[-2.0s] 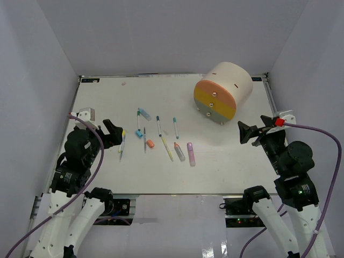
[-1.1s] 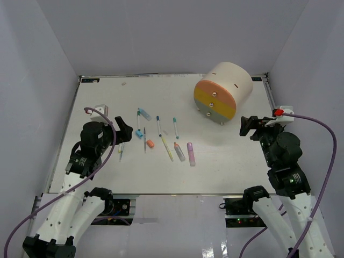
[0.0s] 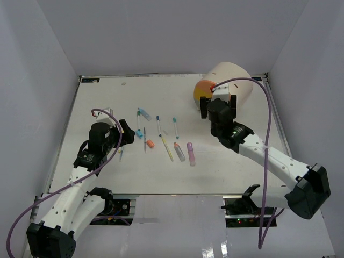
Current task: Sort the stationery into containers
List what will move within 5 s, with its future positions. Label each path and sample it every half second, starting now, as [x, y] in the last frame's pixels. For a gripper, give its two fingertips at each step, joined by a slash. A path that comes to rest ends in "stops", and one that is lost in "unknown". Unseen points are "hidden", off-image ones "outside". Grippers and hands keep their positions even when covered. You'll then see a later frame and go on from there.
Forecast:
orange drawer: [217, 92] [217, 92] [217, 92] [217, 92] [217, 92] [217, 92] [216, 93] [214, 96] stops
robot's right gripper: [208, 105]/[228, 104] [207, 92]/[218, 94] [211, 95]/[220, 98] [210, 95]/[218, 97] [211, 93]/[218, 96] [213, 93]/[217, 95] [211, 95]/[215, 96] [207, 99]/[211, 100] [204, 102]/[208, 103] [193, 102]/[207, 105] [177, 116]/[188, 112]

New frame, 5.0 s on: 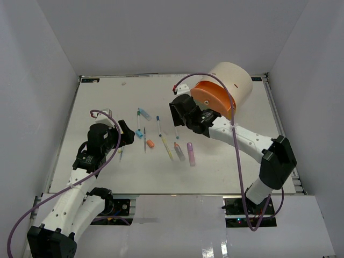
teal-capped marker: [176, 128] [176, 128] [176, 128] [174, 121] [190, 85] hidden hidden hidden hidden hidden hidden
robot's right gripper: [176, 117]/[187, 114] [175, 130]/[182, 127] [175, 130]/[180, 128] [174, 123]/[176, 122] [191, 84]/[193, 82] [212, 82]/[214, 81] [213, 88]/[216, 85] [204, 93]/[218, 81] [167, 104]/[181, 97] [156, 122]/[166, 119] [155, 127]/[161, 125]

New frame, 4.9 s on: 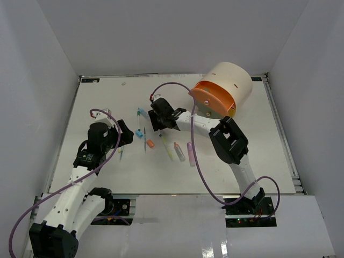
blue-capped marker: [159, 126] [159, 126] [162, 109] [180, 89] [216, 84] [216, 90] stops
small clear pen cap: [165, 132] [165, 132] [171, 125] [176, 119] [179, 114] [180, 111] stops
robot's left gripper: [116, 136]/[132, 133] [116, 136]/[132, 133] [116, 136]/[132, 133] [116, 136]/[132, 133] [116, 137]/[132, 133] [116, 137]/[132, 133] [119, 132]/[135, 128] [126, 120]/[141, 115] [130, 122]/[141, 120] [132, 122]/[139, 121] [133, 118]/[135, 118]
robot's right gripper: [154, 127]/[162, 124] [158, 126]/[160, 125] [157, 122]/[159, 122] [181, 86]/[183, 85] [216, 85]/[217, 84] [211, 93]/[223, 83] [219, 89]/[239, 80] [224, 108]/[244, 103] [223, 112]/[243, 107] stops

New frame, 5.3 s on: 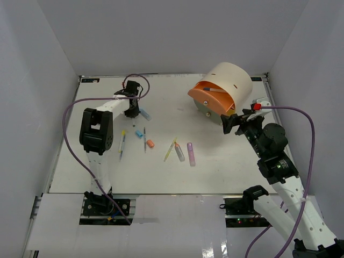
green-capped marker: [133, 117] [141, 97] [149, 107] [150, 109] [150, 109] hidden hidden hidden [216, 90] stops
robot's left gripper: [132, 116]/[133, 116] [140, 95]/[142, 94] [150, 109]/[151, 109] [150, 108]/[151, 109] [150, 108]/[151, 109] [136, 106]/[149, 108] [127, 121]/[143, 119] [122, 122]/[139, 120] [121, 124]/[137, 121] [112, 134]/[127, 130] [114, 141]/[121, 139]
robot's right gripper: [222, 114]/[242, 109] [201, 115]/[215, 106] [160, 122]/[171, 112] [145, 121]/[154, 112] [148, 116]/[149, 115] [180, 103]/[182, 102] [221, 85]/[223, 83] [216, 91]/[219, 88] [214, 94]/[228, 82] [220, 99]/[240, 90] [213, 117]/[230, 108]

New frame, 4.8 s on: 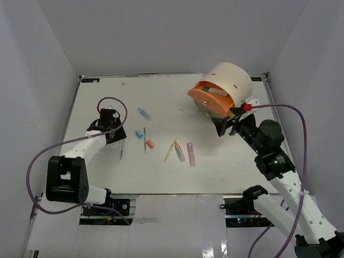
yellow-capped marker: [121, 141] [121, 141] [120, 141] [118, 140] [116, 140] [134, 113] [157, 115] [162, 114] hidden hidden hidden
thin blue pen: [123, 148] [123, 148] [127, 148] [131, 148] stops
robot's left gripper: [113, 140]/[123, 136] [114, 144]/[121, 141] [114, 145]/[120, 144] [114, 144]/[117, 143] [113, 143]/[115, 143] [132, 117]/[134, 117] [159, 122]/[160, 122] [162, 121]/[163, 122] [159, 118]/[165, 123] [134, 117]/[150, 117] [122, 121]/[140, 121]
robot's right gripper: [213, 117]/[229, 108] [214, 117]/[231, 107] [214, 117]/[230, 108] [214, 117]/[230, 108] [211, 119]/[227, 109] [190, 120]/[202, 107] [164, 118]/[175, 106] [155, 111]/[164, 103] [160, 108]/[162, 107] [210, 80]/[213, 79] [213, 85]/[215, 84]

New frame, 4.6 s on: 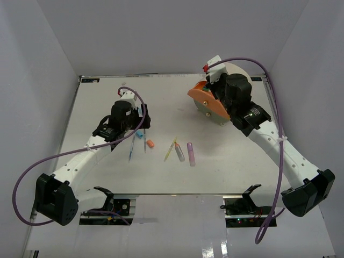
orange drawer: [211, 99] [211, 99] [211, 99] [211, 99] [212, 98] [214, 97] [215, 97] [216, 96] stops
robot's left gripper: [133, 118]/[150, 119] [122, 121]/[140, 120] [122, 121]/[140, 120] [124, 121]/[142, 121] [125, 121]/[142, 122] [125, 122]/[143, 122] [128, 122]/[145, 123] [149, 107]/[165, 109] [178, 100]/[193, 103] [189, 95]/[204, 98] [198, 94]/[210, 98]
robot's right gripper: [213, 79]/[215, 78] [212, 86]/[214, 84] [203, 88]/[218, 76] [203, 95]/[218, 83] [206, 100]/[221, 89] [212, 97]/[228, 86] [212, 95]/[228, 84] [217, 77]/[234, 68] [230, 71]/[246, 69] [234, 65]/[249, 63] [232, 65]/[246, 64]

